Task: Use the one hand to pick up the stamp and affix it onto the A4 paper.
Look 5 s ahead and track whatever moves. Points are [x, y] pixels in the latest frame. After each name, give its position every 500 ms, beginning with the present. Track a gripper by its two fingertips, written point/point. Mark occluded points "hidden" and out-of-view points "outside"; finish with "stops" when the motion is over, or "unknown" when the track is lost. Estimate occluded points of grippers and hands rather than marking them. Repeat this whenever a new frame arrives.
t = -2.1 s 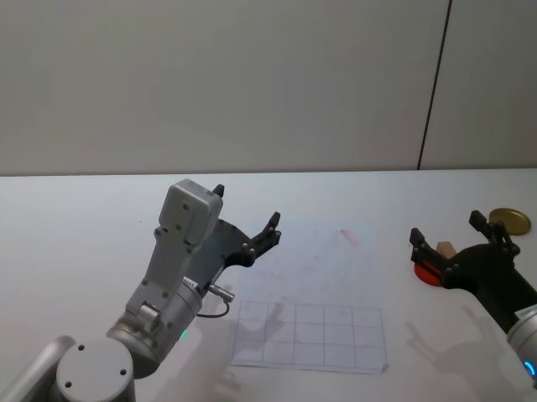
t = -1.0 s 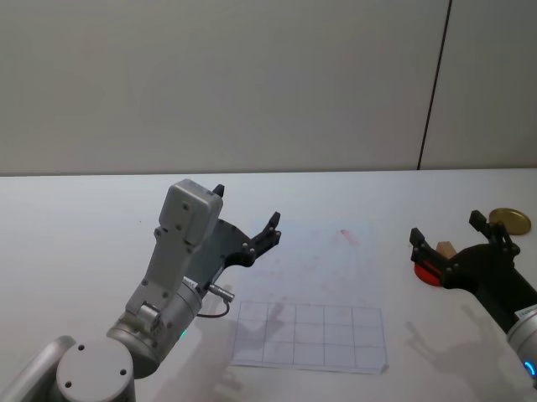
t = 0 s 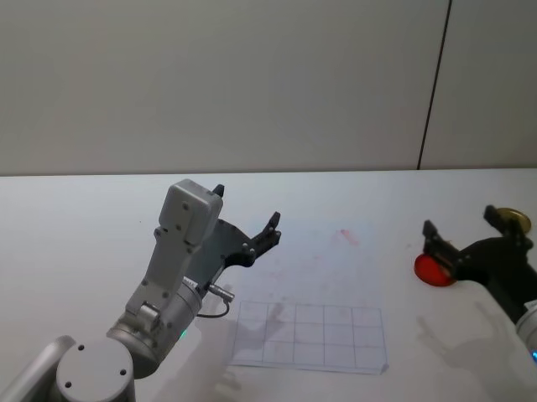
wooden stamp: [448, 260] [448, 260] [448, 260] [448, 260] [448, 260] [449, 259] [450, 251] [451, 238] [438, 196] [404, 192] [387, 215]
robot's right gripper: [418, 236]/[473, 220] [445, 227]/[503, 218] [443, 236]/[498, 230] [434, 249]/[486, 243] [431, 255]/[465, 251] [439, 259]/[451, 257] [438, 258]/[450, 257] [441, 241]/[453, 239] [434, 192]/[447, 190] [391, 194]/[403, 191] [378, 225]/[390, 221]

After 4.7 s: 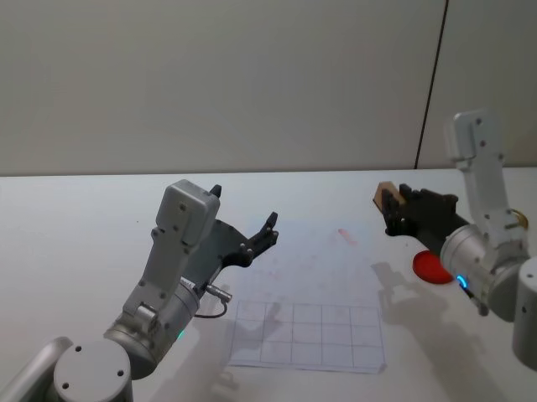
wooden stamp: [388, 199] [386, 225] [379, 246] [365, 259] [356, 270] [352, 275] [355, 267] [368, 219] [397, 202] [434, 220] [463, 240]
robot's right gripper: [381, 205]/[393, 201] [380, 235]/[392, 231] [371, 250]/[382, 246] [357, 262]/[367, 258] [345, 278]/[355, 274] [344, 293]/[354, 288] [346, 288]/[356, 284] [352, 233]/[363, 230] [399, 183]/[411, 181] [440, 212]/[452, 210] [448, 254]/[461, 252]

